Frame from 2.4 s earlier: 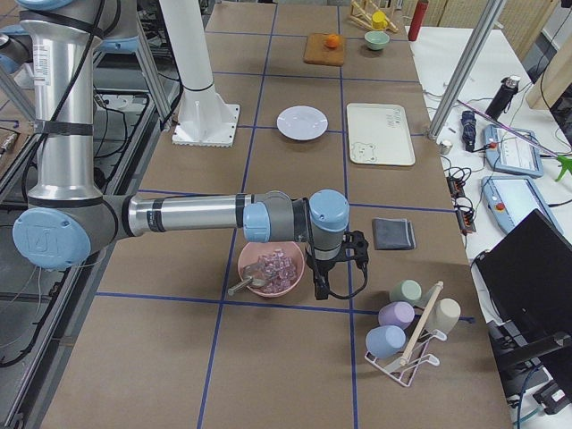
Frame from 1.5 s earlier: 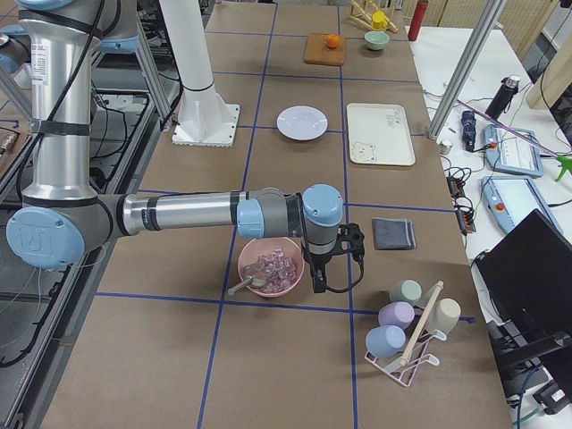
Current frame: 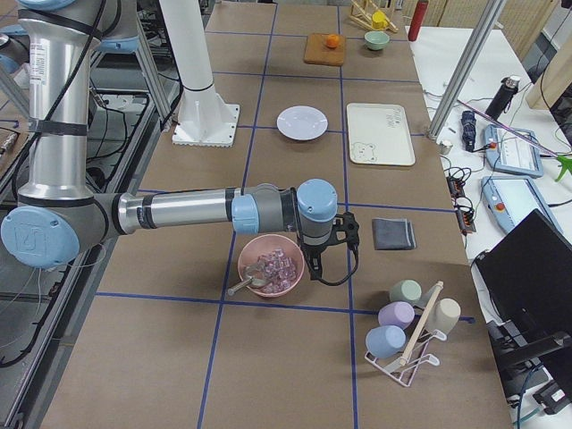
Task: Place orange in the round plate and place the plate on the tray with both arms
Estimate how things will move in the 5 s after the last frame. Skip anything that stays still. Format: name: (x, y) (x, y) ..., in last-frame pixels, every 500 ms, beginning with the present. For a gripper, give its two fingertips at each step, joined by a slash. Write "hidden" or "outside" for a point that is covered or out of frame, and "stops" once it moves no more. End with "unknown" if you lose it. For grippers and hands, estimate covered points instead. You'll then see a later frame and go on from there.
orange: (333, 41) (333, 41) (333, 41) (333, 41) (333, 41) (333, 41) (333, 42) (332, 46) (332, 52) (327, 66) (317, 84)
robot's left gripper: outside/(317, 2) (325, 9)/(322, 16) (333, 22)/(331, 29) (333, 32)/(331, 40) (333, 36)/(331, 44) (332, 39)/(330, 47) (331, 42)/(328, 50) (333, 45)/(331, 51) (337, 48)/(337, 54) (320, 75)/(322, 82) (306, 99)/(308, 108)
robot's right gripper: (309, 243)/(313, 273) (309, 241)/(314, 271) (308, 241)/(313, 270) (307, 240)/(312, 270) (307, 241)/(312, 270) (307, 240)/(312, 270) (307, 241)/(312, 270) (307, 240)/(312, 270) (308, 239)/(313, 269) (311, 235)/(316, 263) (323, 202)/(328, 230)

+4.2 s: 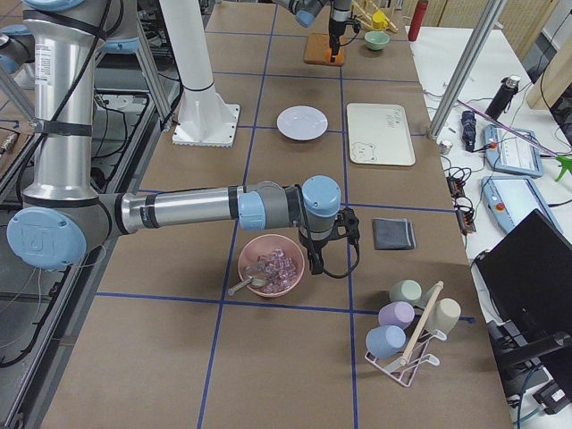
orange: (332, 55) (322, 74) (313, 93) (304, 112) hidden hidden hidden (304, 122) stops
robot's left gripper: (330, 58)/(331, 65) (312, 88)/(314, 95) (304, 107)/(306, 117) (301, 114)/(303, 123) (299, 118)/(300, 128) (299, 121)/(300, 130) (301, 117)/(303, 129) (313, 93)/(315, 102) (320, 67)/(323, 75) (322, 63)/(325, 70) (323, 61)/(326, 68)
robot's right gripper: (308, 239)/(313, 268) (316, 225)/(322, 253) (324, 184)/(327, 210) (318, 160)/(320, 183) (315, 143)/(316, 165) (312, 135)/(312, 156) (311, 132)/(311, 152) (314, 132)/(312, 152) (311, 128)/(308, 148) (308, 126)/(306, 146) (303, 123)/(301, 143)

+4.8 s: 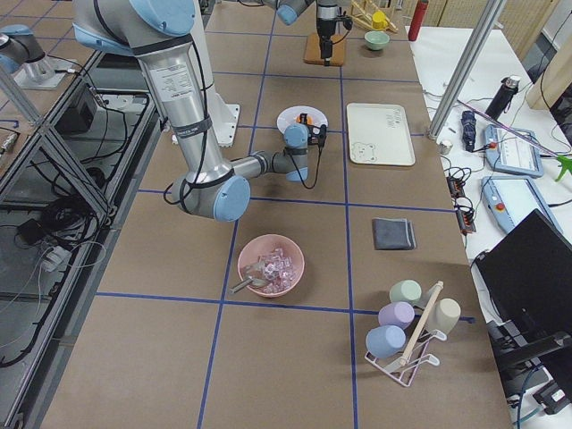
orange: (304, 122) (304, 121) (305, 121) (305, 119) (306, 117) (315, 109) (329, 106) (351, 113) (372, 119) (379, 123) (382, 125)
white round plate: (302, 122) (302, 122) (302, 122) (302, 120) (303, 118) (312, 110) (325, 108) (346, 114) (367, 120) (373, 123) (375, 126)
robot's left gripper: (323, 62)/(326, 69) (323, 60)/(327, 66) (322, 57)/(326, 64) (322, 56)/(326, 63) (324, 54)/(328, 61) (323, 52)/(327, 59) (325, 50)/(329, 56) (326, 46)/(331, 52) stops
robot's right gripper: (305, 123)/(303, 143) (302, 124)/(299, 143) (301, 126)/(298, 143) (300, 130)/(299, 136) (300, 128)/(299, 130) (305, 117)/(305, 118) (318, 111)/(318, 112) (338, 116)/(338, 117) (354, 120)/(354, 120) (361, 125)/(360, 126) (363, 122)/(359, 128)

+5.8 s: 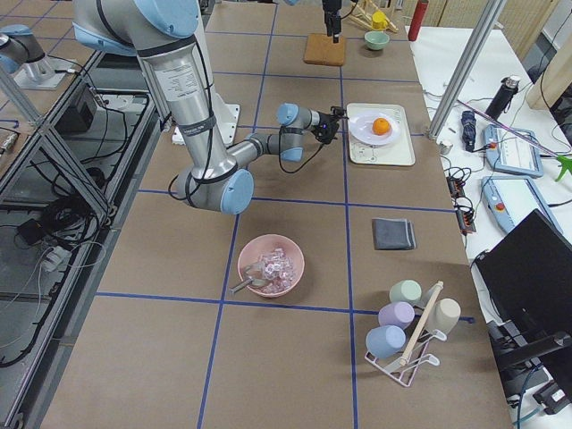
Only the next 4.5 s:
robot's left gripper: (330, 40)/(335, 46) (333, 33)/(335, 41) (335, 17)/(333, 26) (337, 2)/(333, 12) outside/(331, 2) outside outside/(328, 0) stops
robot's right gripper: (347, 120)/(337, 138) (347, 130)/(342, 153) (363, 163)/(364, 189) (368, 201)/(374, 229) (365, 246)/(376, 275) (363, 243)/(378, 270) (346, 236)/(360, 264) (339, 229)/(350, 258) (335, 230)/(347, 258) (332, 239)/(344, 266)

